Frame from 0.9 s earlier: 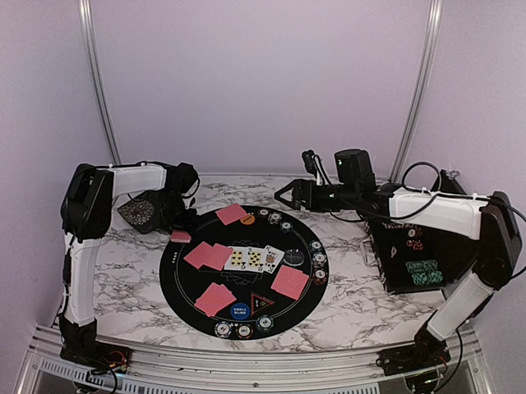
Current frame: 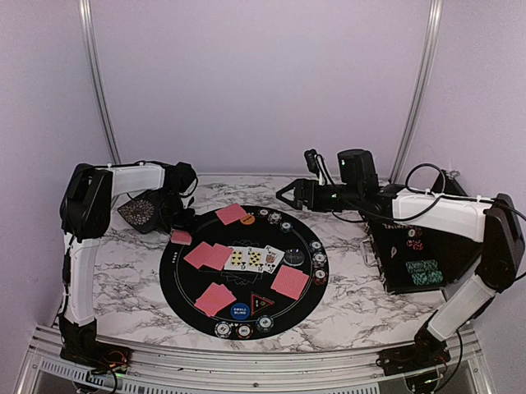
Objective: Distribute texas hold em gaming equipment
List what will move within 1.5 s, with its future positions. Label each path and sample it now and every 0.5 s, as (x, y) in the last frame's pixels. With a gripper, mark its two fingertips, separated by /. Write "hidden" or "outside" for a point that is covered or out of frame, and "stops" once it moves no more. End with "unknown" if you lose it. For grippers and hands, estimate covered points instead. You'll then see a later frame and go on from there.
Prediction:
left gripper: (171, 230)/(195, 230) (174, 226)/(199, 226) (178, 199)/(199, 202) (179, 198)/(187, 190)
right gripper: (276, 196)/(278, 193) (279, 193)/(281, 189) (292, 184)/(294, 180) (339, 178)/(342, 172)

